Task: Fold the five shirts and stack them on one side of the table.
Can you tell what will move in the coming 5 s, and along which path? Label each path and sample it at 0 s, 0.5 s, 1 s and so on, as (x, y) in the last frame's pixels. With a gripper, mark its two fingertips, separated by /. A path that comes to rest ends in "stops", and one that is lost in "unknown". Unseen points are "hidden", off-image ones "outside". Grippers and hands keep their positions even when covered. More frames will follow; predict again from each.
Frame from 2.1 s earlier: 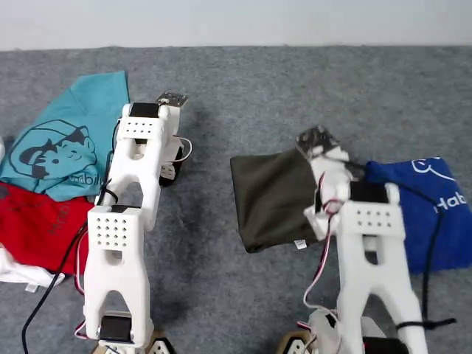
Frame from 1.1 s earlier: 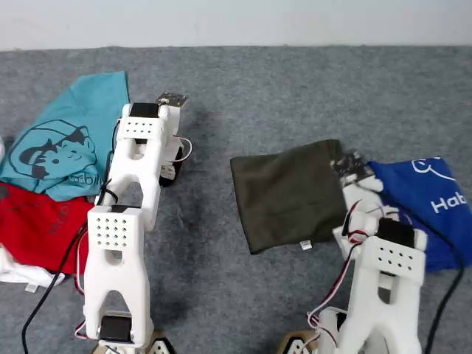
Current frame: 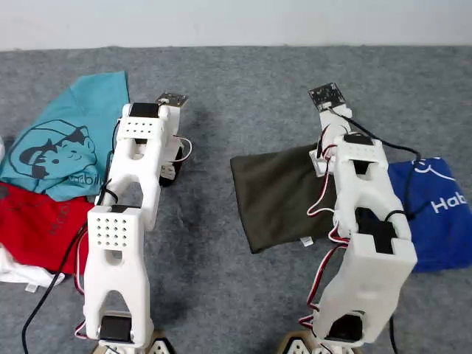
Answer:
dark olive folded shirt: (291, 195) (291, 195) (291, 195) (290, 195) (290, 195) (299, 171) (337, 170) (384, 194) (414, 214) (420, 231) (420, 233)
right gripper: (323, 175)/(347, 168) (329, 179)/(351, 173) (334, 183)/(356, 177) (331, 189)/(347, 183) (332, 187)/(338, 184) (335, 148)/(341, 147) (377, 159)/(383, 161) (434, 210)/(438, 213) (468, 246)/(471, 251) (471, 260)/(471, 268) (457, 219)/(466, 231)

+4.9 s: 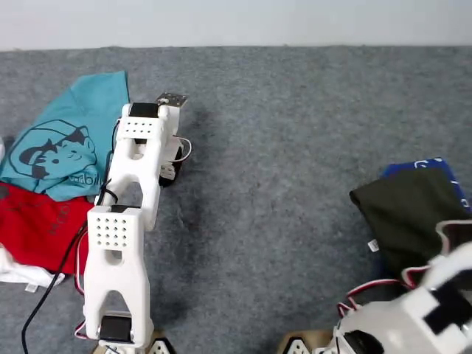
red shirt: (52, 229) (52, 229) (52, 229) (52, 229) (52, 229) (52, 224) (52, 212) (56, 216) (58, 217) (59, 218) (68, 204)
left gripper: (156, 184)/(164, 185) (156, 184)/(164, 185) (154, 177)/(161, 178) (122, 193)/(134, 192) (81, 244)/(99, 241) (85, 247)/(100, 245) (93, 215)/(100, 212) (148, 177)/(154, 178) (143, 187)/(155, 189) (99, 229)/(121, 231) (115, 206)/(124, 206)
right gripper: (466, 245)/(471, 258) (430, 172)/(443, 180) (417, 172)/(430, 179) (414, 167)/(426, 174) (401, 177)/(413, 183) (396, 177)/(409, 182) (396, 177)/(409, 182) (396, 177)/(409, 182) (390, 184)/(402, 188) (379, 195)/(392, 199) (377, 197)/(389, 201)

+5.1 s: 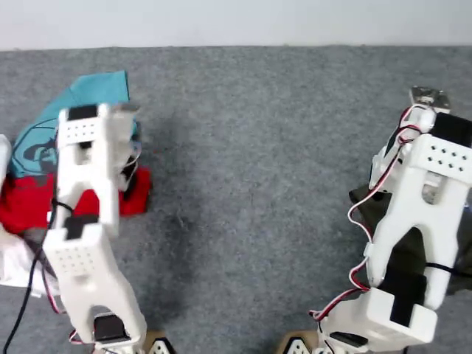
red shirt: (70, 201) (146, 176) (222, 151) (195, 169) (170, 192) (170, 194) (170, 194) (170, 194) (169, 194) (168, 194) (175, 188)
left gripper: (121, 198)/(127, 198) (165, 143)/(170, 144) (208, 88)/(214, 90) (145, 130)/(151, 131) (92, 195)/(98, 194) (93, 209)/(99, 209) (93, 209)/(99, 209) (93, 209)/(99, 209) (94, 212)/(100, 211) (96, 217)/(102, 216) (100, 199)/(106, 199)
right gripper: (377, 197)/(389, 201) (389, 201)/(401, 206) (401, 206)/(413, 211) (336, 210)/(349, 209) (241, 219)/(255, 211) (218, 238)/(234, 227) (220, 228)/(238, 217) (229, 225)/(243, 215) (235, 217)/(245, 210) (239, 207)/(245, 203) (260, 191)/(266, 188)

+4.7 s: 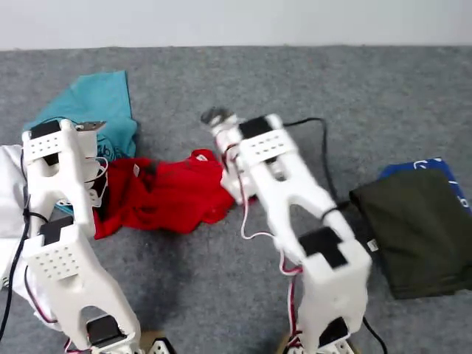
red shirt: (168, 194) (179, 184) (191, 185) (203, 202) (211, 211) (210, 212) (209, 212) (211, 212) (204, 209) (199, 201) (209, 186)
left gripper: (97, 218)/(103, 218) (102, 186)/(108, 187) (115, 186)/(120, 188) (138, 227)/(146, 231) (152, 234)/(172, 244) (145, 235)/(170, 244) (142, 234)/(161, 238) (151, 238)/(160, 241) (142, 226)/(148, 229) (131, 208)/(137, 210) (134, 186)/(140, 189)
right gripper: (240, 203)/(246, 200) (274, 183)/(279, 181) (297, 173)/(303, 171) (308, 176)/(313, 174) (319, 172)/(325, 170) (320, 172)/(326, 170) (320, 172)/(326, 170) (321, 172)/(327, 170) (321, 172)/(327, 170) (325, 168)/(331, 167) (343, 155)/(349, 154)

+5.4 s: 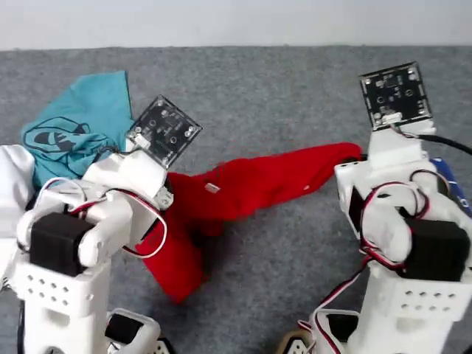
red shirt: (221, 206) (243, 190) (236, 235) (361, 280) (352, 271) (344, 262) (308, 249) (303, 229) stops
left gripper: (151, 193)/(157, 197) (139, 148)/(145, 153) (4, 184)/(13, 190) (24, 233)/(26, 233) (140, 180)/(149, 183) (213, 233)/(221, 238) (209, 233)/(217, 238) (208, 233)/(215, 238) (208, 233)/(215, 238) (207, 238)/(215, 243) (227, 250)/(236, 261)
right gripper: (351, 159)/(358, 158) (392, 148)/(401, 148) (454, 225)/(465, 229) (469, 259)/(471, 264) (458, 221)/(469, 225) (435, 172)/(445, 174) (316, 157)/(323, 156) (291, 114)/(297, 111) (314, 114)/(321, 113) (330, 112)/(347, 112) (321, 135)/(339, 136)

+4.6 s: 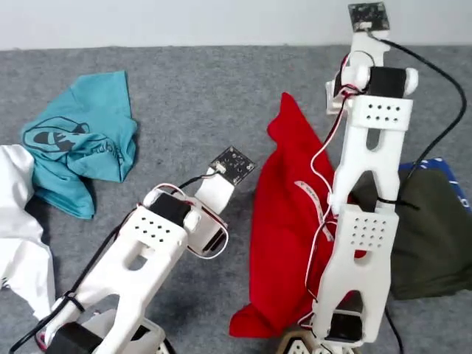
red shirt: (301, 229) (301, 229) (301, 229) (301, 229) (301, 229) (301, 229) (300, 229) (293, 227) (270, 220) stops
left gripper: (206, 239)/(215, 244) (232, 253)/(242, 265) (238, 243)/(249, 258) (245, 233)/(256, 250) (250, 237)/(261, 253) (255, 245)/(265, 259) (258, 252)/(265, 263) (243, 239)/(247, 243) (194, 159)/(204, 163) (201, 181)/(217, 191) (219, 217)/(227, 225)
right gripper: (332, 111)/(353, 111) (319, 142)/(336, 142) (340, 149)/(356, 151) (362, 157)/(377, 160) (375, 158)/(389, 161) (385, 158)/(400, 161) (394, 157)/(408, 161) (394, 157)/(408, 161) (394, 157)/(408, 161) (391, 162)/(405, 166) (389, 165)/(403, 170)

